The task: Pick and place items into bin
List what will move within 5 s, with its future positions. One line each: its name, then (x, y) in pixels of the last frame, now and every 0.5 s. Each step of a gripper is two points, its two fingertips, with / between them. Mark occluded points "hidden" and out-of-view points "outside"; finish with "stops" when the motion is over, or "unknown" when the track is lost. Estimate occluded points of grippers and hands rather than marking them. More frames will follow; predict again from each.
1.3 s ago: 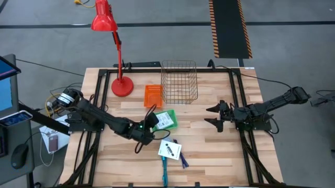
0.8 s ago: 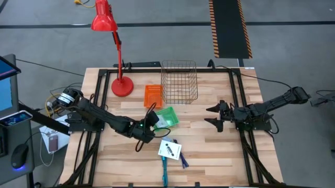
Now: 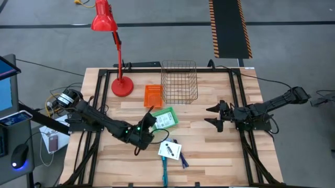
robot's left gripper: (157, 118)/(155, 121) (156, 135)/(156, 139) (150, 146)/(150, 151) (151, 143)/(151, 148) (160, 149)/(158, 155) (155, 138)/(153, 144) (147, 134)/(146, 140) stops
robot's right gripper: (204, 119)/(206, 110) (204, 118)/(205, 109) (205, 118)/(205, 109) (206, 117)/(205, 108) (208, 122)/(206, 111) (209, 128)/(206, 115) (206, 136)/(205, 124) (201, 138)/(200, 128) (196, 143)/(195, 135) (191, 146)/(188, 140) (188, 148)/(185, 143)

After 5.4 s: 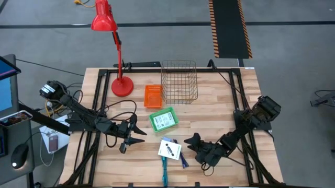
white box with adapter picture: (170, 150) (170, 150) (170, 150) (170, 150) (170, 150) (170, 150) (170, 150) (170, 150) (169, 150) (167, 146) (159, 138)
robot's right gripper: (187, 146)/(184, 141) (187, 145)/(183, 140) (185, 147)/(181, 143) (183, 147)/(179, 143) (182, 147)/(178, 143) (181, 146)/(177, 142) (180, 148)/(176, 143) (180, 148)/(176, 144) (179, 146)/(178, 146) (177, 142)/(177, 141) (169, 138)/(169, 137)

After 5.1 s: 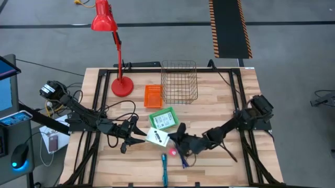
white box with adapter picture: (158, 137) (160, 131) (163, 126) (164, 122) stops
robot's right gripper: (168, 136)/(168, 135) (170, 127)/(170, 126) (171, 120)/(171, 119) (170, 121)/(170, 119) (170, 124)/(170, 118) (169, 119)/(168, 112) (172, 120)/(172, 114) (187, 136)/(185, 130) (183, 144)/(183, 138) (180, 157)/(182, 151) (180, 157)/(182, 152)

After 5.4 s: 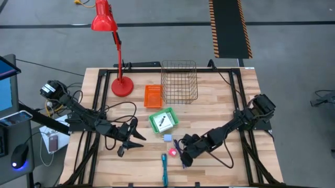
purple bundled cable: (181, 154) (181, 154) (181, 154) (181, 154) (179, 154) (185, 139) (185, 106) (174, 90) (172, 87) stops
robot's left gripper: (146, 140)/(144, 146) (146, 141)/(144, 146) (146, 141)/(144, 146) (146, 140)/(143, 146) (146, 140)/(144, 146) (146, 140)/(144, 146) (146, 141)/(144, 146) (147, 137)/(145, 142) (147, 137)/(145, 142) (147, 133)/(146, 139) (154, 150)/(152, 155)
robot's right gripper: (180, 156)/(183, 151) (184, 158)/(187, 152) (183, 158)/(185, 152) (180, 161)/(183, 155) (183, 155)/(184, 154) (188, 142)/(188, 141) (187, 109)/(187, 109) (179, 78)/(182, 76) (172, 109)/(175, 106) (183, 139)/(184, 137) (197, 136)/(198, 133)

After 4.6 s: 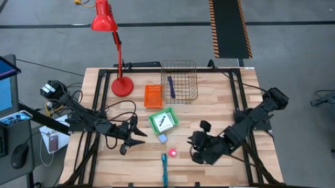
robot's left gripper: (147, 137)/(146, 142) (155, 152)/(153, 158) (159, 157)/(156, 161) (161, 160)/(157, 164) (168, 157)/(164, 160) (163, 159)/(159, 162) (165, 163)/(161, 166) (167, 164)/(163, 166) stops
robot's right gripper: (187, 141)/(188, 138) (200, 132)/(201, 130) (207, 121)/(208, 119) (210, 120)/(211, 117) (212, 120)/(213, 118) (213, 122)/(214, 120) stops

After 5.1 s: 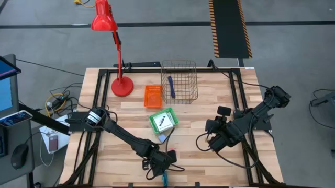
teal bundled cable: (165, 170) (165, 170) (164, 170) (170, 158) (179, 105) (184, 72) (182, 86) (181, 96) stops
robot's left gripper: (167, 165)/(163, 166) (167, 166)/(163, 168) (163, 168)/(163, 168) (169, 159)/(169, 159) (176, 98)/(176, 98) (183, 73)/(183, 73) (182, 70)/(184, 73) (167, 86)/(168, 91) (138, 101)/(136, 107) (129, 106)/(127, 113) (133, 108)/(131, 114)
robot's right gripper: (214, 123)/(214, 121) (213, 124)/(214, 121) (213, 124)/(214, 122) (215, 123)/(215, 120) (215, 122)/(215, 119) (214, 122)/(215, 120) (213, 123)/(214, 121) (209, 132)/(210, 130) (183, 144)/(184, 141) (172, 154)/(176, 146) (172, 156)/(176, 146)

